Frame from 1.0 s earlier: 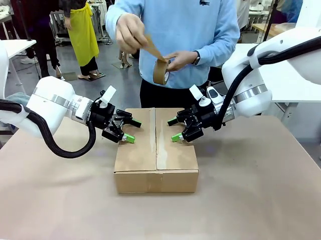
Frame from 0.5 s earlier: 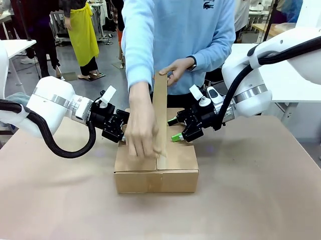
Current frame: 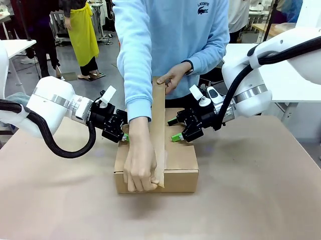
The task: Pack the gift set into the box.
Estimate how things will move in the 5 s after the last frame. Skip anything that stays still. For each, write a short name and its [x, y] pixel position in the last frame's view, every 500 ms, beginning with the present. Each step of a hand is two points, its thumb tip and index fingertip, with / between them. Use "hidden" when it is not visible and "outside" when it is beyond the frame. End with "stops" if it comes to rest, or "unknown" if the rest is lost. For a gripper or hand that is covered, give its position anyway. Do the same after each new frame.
brown packing tape roll: [159, 88] [157, 89] [157, 89] [157, 90] [156, 91] [156, 92] hidden [159, 102] [169, 98] [186, 105] hidden
hand on the left: [159, 181]/[155, 187] [160, 185]/[155, 192] [177, 176]/[163, 181] [182, 164]/[163, 178] [176, 145]/[165, 172] [174, 121]/[162, 146] [175, 109]/[161, 132] [174, 100]/[161, 121] [167, 100]/[161, 107] [171, 107]/[165, 112] [138, 113]/[134, 120]
hand on the right: [157, 82]/[166, 92] [156, 83]/[164, 94] [156, 83]/[164, 94] [156, 84]/[164, 95] [154, 86]/[163, 96] [157, 87]/[163, 96] [159, 88]/[164, 96] [160, 94]/[165, 102] [165, 94]/[172, 101] [183, 104]/[189, 109] [186, 108]/[191, 114]

